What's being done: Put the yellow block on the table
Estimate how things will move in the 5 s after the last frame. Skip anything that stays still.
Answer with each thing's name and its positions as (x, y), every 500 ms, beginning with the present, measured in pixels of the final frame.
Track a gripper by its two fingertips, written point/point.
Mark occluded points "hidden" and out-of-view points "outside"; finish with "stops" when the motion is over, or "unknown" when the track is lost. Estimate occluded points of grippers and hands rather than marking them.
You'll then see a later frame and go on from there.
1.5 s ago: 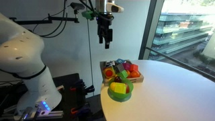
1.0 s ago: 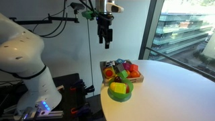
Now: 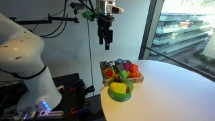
yellow block: (120, 88) (120, 88) (120, 88) (120, 88) (120, 88) (120, 88) (120, 88) (120, 88) (122, 87) (125, 85) (126, 86)
gripper: (106, 50)/(101, 45) (110, 59)/(105, 53) (116, 69)/(110, 62) (117, 74)/(111, 66) (117, 74)/(111, 67) (122, 78)/(114, 70) (126, 84)/(116, 76) (126, 88)/(116, 80) (124, 90)/(117, 84) (129, 87)/(123, 83) (134, 81)/(132, 79)

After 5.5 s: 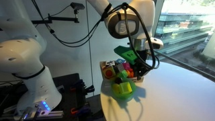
yellow block: (125, 88) (125, 88) (125, 88) (125, 88) (125, 88) (125, 88) (125, 88) (125, 88) (125, 88) (125, 87) (129, 84)
gripper: (138, 80)/(135, 77) (138, 82)/(130, 74) (138, 82)/(129, 73) (137, 84)/(128, 75) (133, 87)/(124, 77) (131, 89)/(123, 79) (130, 92)/(122, 82) (129, 94)/(121, 84) (128, 94)/(122, 86) (128, 92)/(124, 87) (131, 87)/(127, 82)

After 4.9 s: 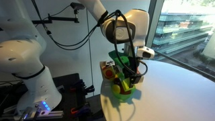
yellow block: (128, 84) (136, 80) (142, 82) (142, 82) (141, 81) (140, 82) (140, 85) stops
gripper: (130, 88)/(126, 82) (138, 84)/(133, 78) (144, 84)/(140, 79) (147, 85)/(143, 80) (141, 83)/(138, 78) (141, 84)/(137, 77) (143, 84)/(137, 74) (139, 80)/(132, 71) (132, 74)/(125, 65) (127, 66)/(120, 59) (124, 61)/(118, 54)

